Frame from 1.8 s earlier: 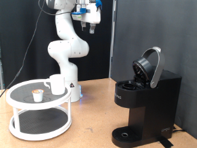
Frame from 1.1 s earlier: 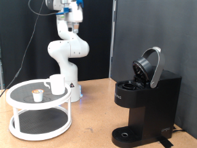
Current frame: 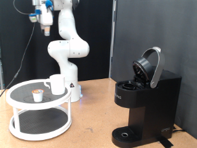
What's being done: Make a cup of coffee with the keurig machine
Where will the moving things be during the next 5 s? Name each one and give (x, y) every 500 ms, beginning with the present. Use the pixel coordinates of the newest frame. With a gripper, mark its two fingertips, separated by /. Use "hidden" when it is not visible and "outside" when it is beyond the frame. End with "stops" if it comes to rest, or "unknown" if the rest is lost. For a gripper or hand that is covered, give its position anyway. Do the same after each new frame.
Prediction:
white coffee pod with orange top: (38, 95) (38, 95) (38, 95) (38, 95) (38, 95) (38, 95) (38, 95) (38, 95) (37, 95) (35, 88) (35, 82)
gripper: (44, 33)/(47, 35) (36, 35)/(38, 37) (36, 43)/(38, 45) (36, 62)/(37, 65) (35, 72)/(36, 77) (36, 80)/(37, 85) (36, 89)/(37, 94) (37, 92)/(38, 98) (36, 94)/(36, 96) (34, 88)/(34, 91) (34, 80)/(34, 82)

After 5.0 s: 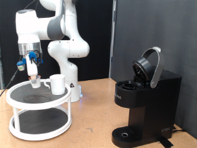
white coffee pod with orange top: (35, 82) (54, 70) (64, 65) (84, 53) (96, 50) (111, 47) (121, 48) (125, 53) (126, 63) (125, 71) (126, 78)
gripper: (34, 80)/(34, 82) (53, 70)/(53, 72) (63, 66)/(63, 67) (81, 54)/(83, 56) (90, 51)/(91, 52) (108, 48)/(110, 49) (121, 47)/(124, 48) (122, 54)/(125, 55) (124, 63)/(127, 64) (122, 70)/(125, 72) (123, 76)/(126, 78)

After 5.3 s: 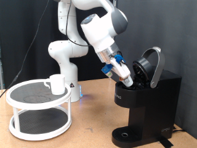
white coffee pod with orange top: (127, 81) (129, 85) stops
gripper: (124, 79)/(127, 82) (124, 82)/(127, 84) (124, 78)/(130, 82) (120, 66)/(127, 69) (125, 53)/(131, 55) (127, 38)/(132, 38) (136, 30)/(142, 30) (151, 28)/(158, 28) (159, 33)/(168, 32) (158, 41)/(167, 42) (162, 40)/(173, 40)

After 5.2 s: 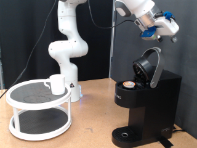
black Keurig lid with silver handle: (148, 67) (148, 67) (148, 67) (146, 67) (142, 69) (138, 73) (144, 70) (148, 67) stops
gripper: (162, 41)/(173, 41) (161, 43)/(170, 45) (162, 46)/(163, 46) (159, 49)/(159, 49) (147, 49)/(147, 49) (132, 57)/(132, 57) (117, 70)/(117, 70) (119, 74)/(119, 74) (138, 55)/(138, 55) (155, 44)/(155, 44) (167, 38)/(167, 38)

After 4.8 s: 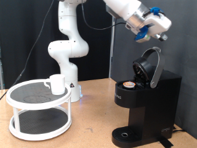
black Keurig lid with silver handle: (148, 67) (148, 67) (148, 67) (147, 67) (143, 68) (137, 74) (135, 79) (135, 81) stops
gripper: (164, 40)/(164, 40) (171, 38)/(171, 38) (168, 42)/(168, 42) (159, 49)/(159, 49) (149, 48)/(149, 48) (133, 61)/(133, 61) (125, 73)/(125, 73) (119, 79)/(119, 79) (117, 78)/(117, 78) (120, 60)/(120, 60) (113, 61)/(113, 61)

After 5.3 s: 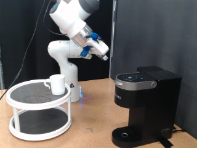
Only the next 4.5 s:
gripper: (106, 59)/(106, 59) (101, 58)/(101, 58) (87, 59)/(87, 59) (80, 58)/(80, 58) (69, 57)/(69, 57) (55, 55)/(55, 55) (50, 56)/(50, 56) (48, 63)/(48, 63) (48, 69)/(46, 71) (47, 75)/(46, 78)

